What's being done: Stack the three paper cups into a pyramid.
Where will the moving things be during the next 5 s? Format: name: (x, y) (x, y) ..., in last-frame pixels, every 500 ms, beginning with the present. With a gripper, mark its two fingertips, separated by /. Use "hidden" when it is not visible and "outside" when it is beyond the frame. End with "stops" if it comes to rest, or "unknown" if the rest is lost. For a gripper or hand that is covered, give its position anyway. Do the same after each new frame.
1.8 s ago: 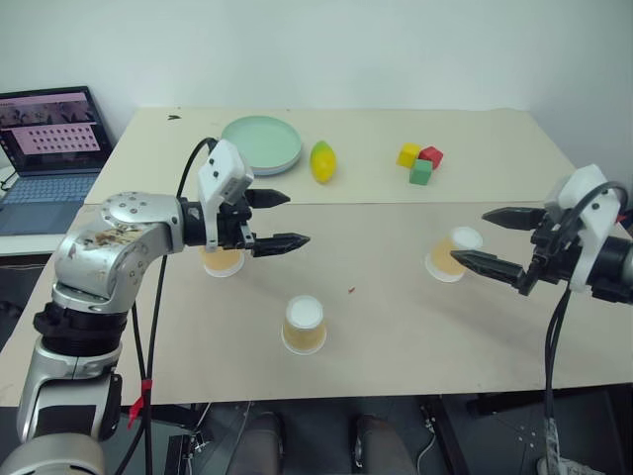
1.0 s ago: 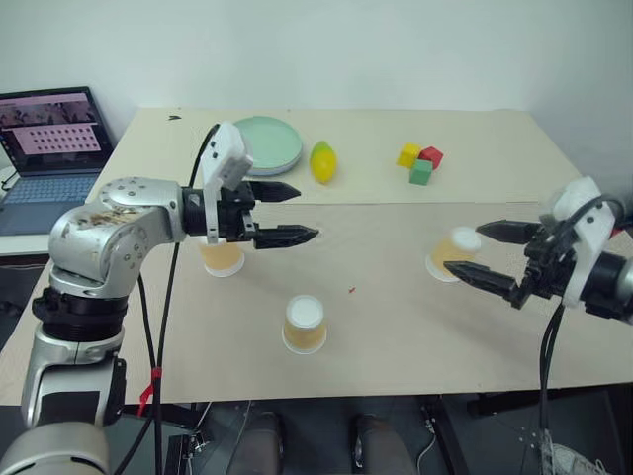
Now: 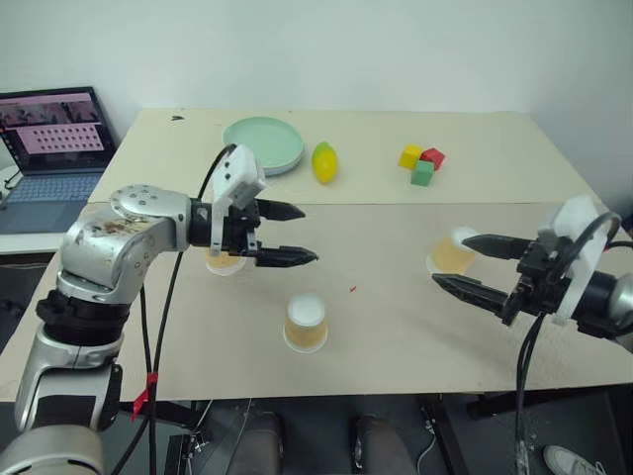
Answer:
tan paper cup: (305, 325) (305, 325) (305, 325) (305, 325) (305, 325) (305, 325) (316, 281) (329, 242) (335, 240) stops
left gripper: (306, 215)/(318, 257) (263, 191)/(288, 227) (269, 224)/(289, 265) (275, 256)/(289, 303) (289, 284)/(295, 334) (310, 288)/(312, 337) (320, 246)/(331, 285) (329, 214)/(345, 242) (331, 215)/(355, 244) (339, 181)/(376, 212) (253, 144)/(298, 161)
right gripper: (461, 241)/(431, 276) (425, 246)/(408, 285) (420, 242)/(403, 279) (415, 237)/(398, 273) (417, 236)/(400, 270) (428, 235)/(406, 269) (435, 234)/(411, 268) (437, 233)/(412, 267) (436, 233)/(410, 266) (435, 232)/(408, 264) (423, 232)/(399, 264)

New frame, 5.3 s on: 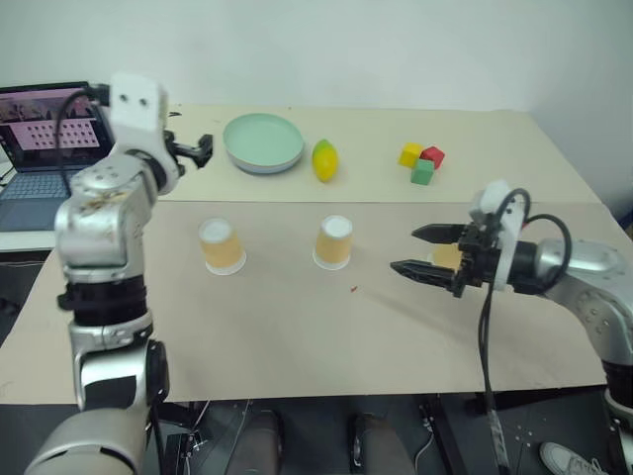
tan paper cup: (336, 242) (336, 242) (336, 242) (336, 242) (336, 242) (339, 244) (344, 247) (345, 247) stops
tan paper cup: (222, 247) (222, 247) (222, 247) (228, 245) (251, 224) (280, 200) (290, 218) (311, 247) stops
left gripper: (160, 133)/(210, 136) (171, 173)/(219, 175) (187, 223)/(230, 226) (206, 236)/(244, 239) (232, 200)/(268, 205) (270, 171)/(300, 187) (298, 184)/(312, 213) (323, 217)/(332, 246) (328, 220)/(337, 247) (322, 221)/(332, 247) (320, 216)/(332, 247)
right gripper: (411, 234)/(390, 264) (400, 233)/(382, 264) (395, 233)/(377, 264) (396, 229)/(378, 261) (400, 228)/(381, 260) (407, 232)/(385, 263) (419, 239)/(393, 268) (429, 237)/(401, 266) (437, 237)/(408, 266) stops

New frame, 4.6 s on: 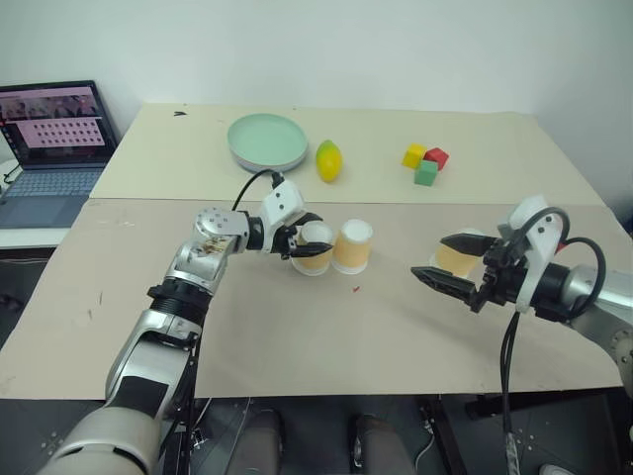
tan paper cup: (455, 254) (455, 254) (455, 254) (455, 254) (454, 253) (450, 249) (448, 246) (450, 238) (441, 223) (389, 187) (340, 194)
left gripper: (323, 220)/(333, 246) (320, 215)/(331, 247) (316, 203)/(329, 241) (322, 208)/(334, 251) (324, 209)/(336, 255) (315, 212)/(329, 256) (308, 214)/(323, 255) (306, 215)/(322, 256) (298, 217)/(313, 259) (264, 225)/(278, 265) (275, 229)/(290, 271)
right gripper: (440, 240)/(410, 269) (441, 239)/(411, 268) (452, 240)/(421, 267) (504, 240)/(467, 263) (531, 242)/(492, 259) (496, 236)/(463, 252) (466, 226)/(436, 239) (465, 210)/(437, 225) (451, 188)/(427, 207) (387, 145)/(369, 175) (335, 153)/(321, 179)

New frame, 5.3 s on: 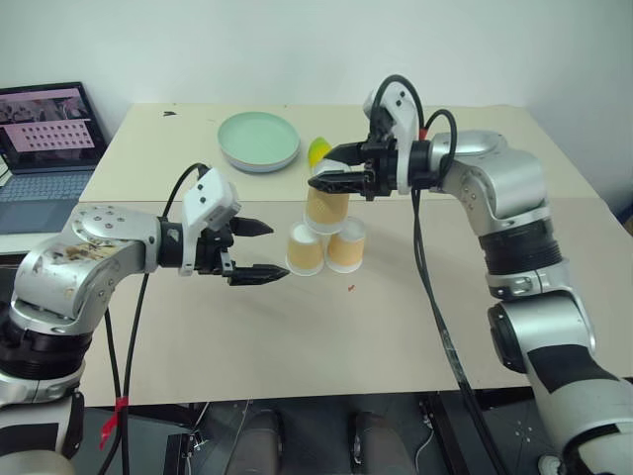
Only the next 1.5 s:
tan paper cup: (327, 198) (327, 210) (331, 211) (335, 212)
right gripper: (322, 157)/(308, 182) (323, 159)/(306, 187) (361, 126)/(343, 156) (399, 93)/(380, 126)

